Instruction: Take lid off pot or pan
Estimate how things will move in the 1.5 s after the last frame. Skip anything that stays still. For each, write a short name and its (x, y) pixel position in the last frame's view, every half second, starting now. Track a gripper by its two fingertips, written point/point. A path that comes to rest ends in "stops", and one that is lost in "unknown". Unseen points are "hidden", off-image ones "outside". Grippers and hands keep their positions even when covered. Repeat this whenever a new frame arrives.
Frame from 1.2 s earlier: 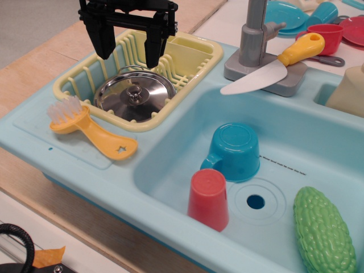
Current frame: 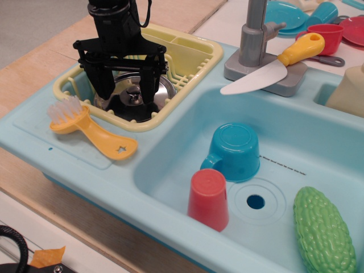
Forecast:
steel pot lid: (135, 98) (135, 96) (133, 85) (158, 50)
black robot gripper: (106, 99)/(148, 104) (117, 100)/(140, 102) (126, 93)/(138, 92) (148, 57)/(162, 57)

